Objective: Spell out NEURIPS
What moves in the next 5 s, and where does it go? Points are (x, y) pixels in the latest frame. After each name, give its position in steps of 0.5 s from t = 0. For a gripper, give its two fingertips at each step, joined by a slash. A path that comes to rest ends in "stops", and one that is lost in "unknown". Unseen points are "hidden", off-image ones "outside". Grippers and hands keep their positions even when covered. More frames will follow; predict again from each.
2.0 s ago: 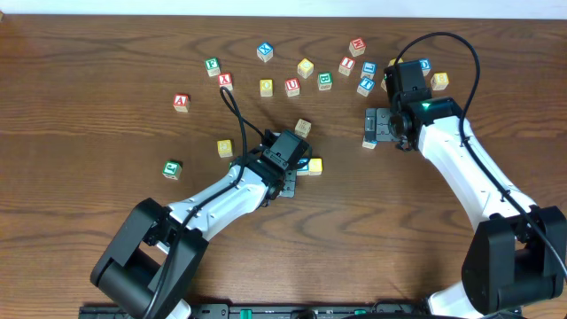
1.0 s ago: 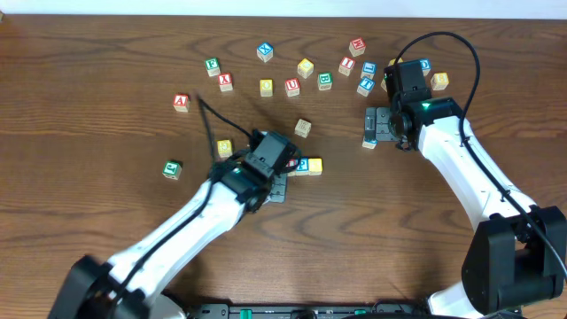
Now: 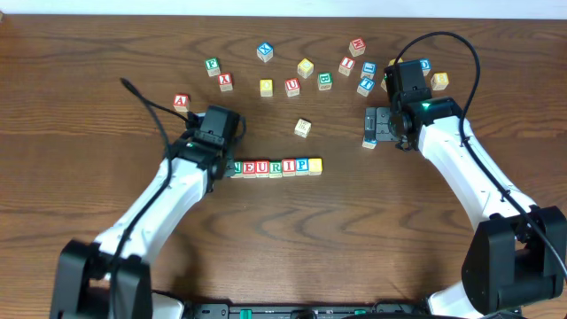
robot's left gripper: (207, 163)/(208, 162) (216, 169)/(218, 169) (220, 169)/(222, 169) (221, 169)/(222, 168) (221, 169)/(223, 169) (225, 169)/(226, 169) (226, 169)/(228, 169) (231, 167)/(232, 167) (224, 168)/(225, 168) (221, 159)/(223, 159) (197, 129)/(238, 125)

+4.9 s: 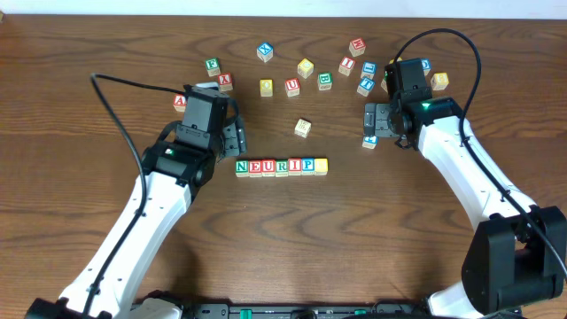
robot's left gripper: (200, 130)/(236, 127) (196, 129)/(239, 125) (196, 129)/(239, 125) (196, 129)/(239, 125) (196, 129)/(239, 125) (195, 130)/(239, 126) (188, 122)/(232, 117) (170, 140)/(215, 134) (144, 159)/(188, 153) (146, 168)/(190, 166) (154, 182)/(195, 179)

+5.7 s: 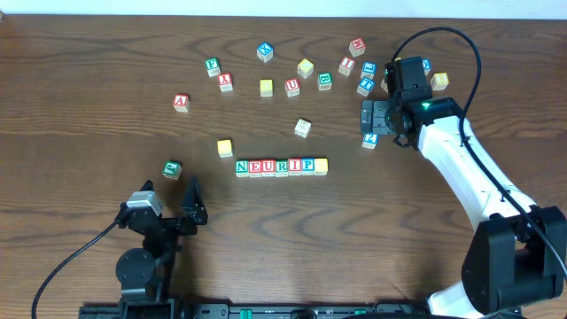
robot's right gripper: (369, 116)/(412, 117) (369, 116)/(412, 117) (371, 116)/(414, 117) (387, 82)/(435, 87) (388, 148)/(437, 141) (385, 183)/(431, 173) (396, 188)/(444, 179) (402, 184)/(452, 177) stops

